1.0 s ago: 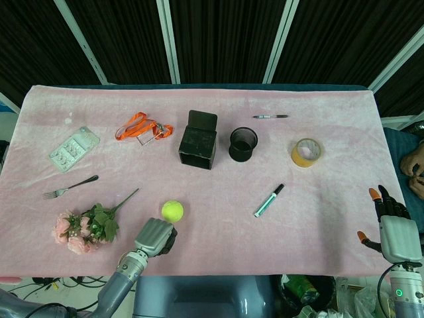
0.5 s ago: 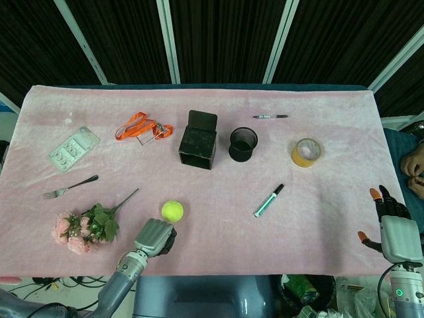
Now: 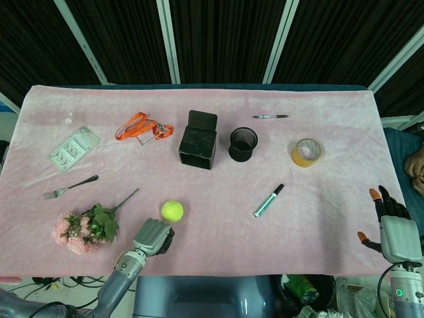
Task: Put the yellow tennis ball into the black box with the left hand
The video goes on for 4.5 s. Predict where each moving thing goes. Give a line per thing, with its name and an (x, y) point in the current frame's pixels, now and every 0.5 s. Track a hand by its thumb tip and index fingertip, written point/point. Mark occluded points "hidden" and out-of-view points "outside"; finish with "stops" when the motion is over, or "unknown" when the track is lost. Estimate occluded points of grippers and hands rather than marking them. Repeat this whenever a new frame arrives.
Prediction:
yellow tennis ball: (172, 211) (172, 211) (177, 201) (185, 181) (191, 164) (193, 160) hidden hidden (201, 154) (200, 153)
left robot hand: (170, 240)/(165, 237) (172, 237)/(168, 233) (178, 219)/(173, 216) (187, 196)/(182, 193) (195, 181)/(191, 178) (198, 175)/(194, 173) (203, 170)/(199, 167) (203, 171)/(199, 169) (199, 184)/(199, 176) (182, 204)/(193, 176)
right robot hand: (359, 233)/(371, 189) (360, 233)/(372, 189) (360, 233)/(373, 189) (360, 232)/(374, 189) (361, 232)/(375, 189) (362, 231)/(377, 189) stops

